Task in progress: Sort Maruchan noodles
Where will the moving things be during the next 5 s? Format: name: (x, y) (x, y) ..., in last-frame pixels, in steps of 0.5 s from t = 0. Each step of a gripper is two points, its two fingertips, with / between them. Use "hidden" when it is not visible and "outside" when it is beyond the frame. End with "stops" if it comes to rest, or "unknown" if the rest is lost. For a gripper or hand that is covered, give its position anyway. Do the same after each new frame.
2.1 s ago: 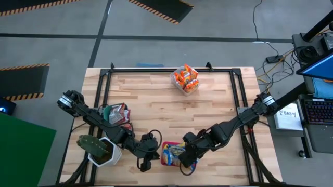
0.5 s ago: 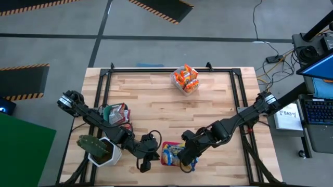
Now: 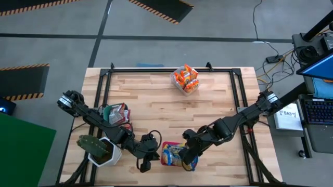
blue and yellow noodle packet: (190, 159) (189, 157) (189, 157) (190, 156) (191, 155) (191, 154) stops
robot's left gripper: (159, 157)/(159, 159) (160, 157)/(160, 158) (161, 157)/(161, 158) (161, 156)/(161, 158) (164, 152)/(164, 153) (164, 151)/(164, 153) (164, 151)/(164, 153) (164, 151)/(164, 153) (163, 150)/(163, 152) stops
robot's right gripper: (183, 159)/(187, 156) (184, 163)/(190, 159) (184, 159)/(188, 155) (184, 155)/(184, 155) (177, 154)/(177, 154) (174, 149)/(174, 149) (176, 150)/(176, 150) (176, 150)/(176, 150) (176, 150)/(178, 149) (176, 144)/(177, 143) (175, 146)/(175, 146)

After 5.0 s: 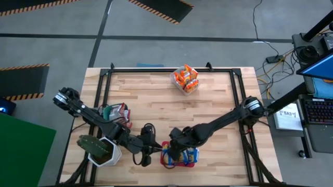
robot's left gripper: (162, 148)/(162, 150) (152, 132)/(152, 134) (134, 109)/(134, 111) (125, 97)/(125, 98) (120, 94)/(121, 95) stops
robot's right gripper: (175, 146)/(175, 146) (174, 137)/(174, 137) (174, 117)/(174, 117) (189, 108)/(189, 108) (194, 100)/(194, 100) (197, 101)/(197, 101) (204, 96)/(204, 96) (213, 94)/(213, 94) (213, 96)/(213, 96) stops

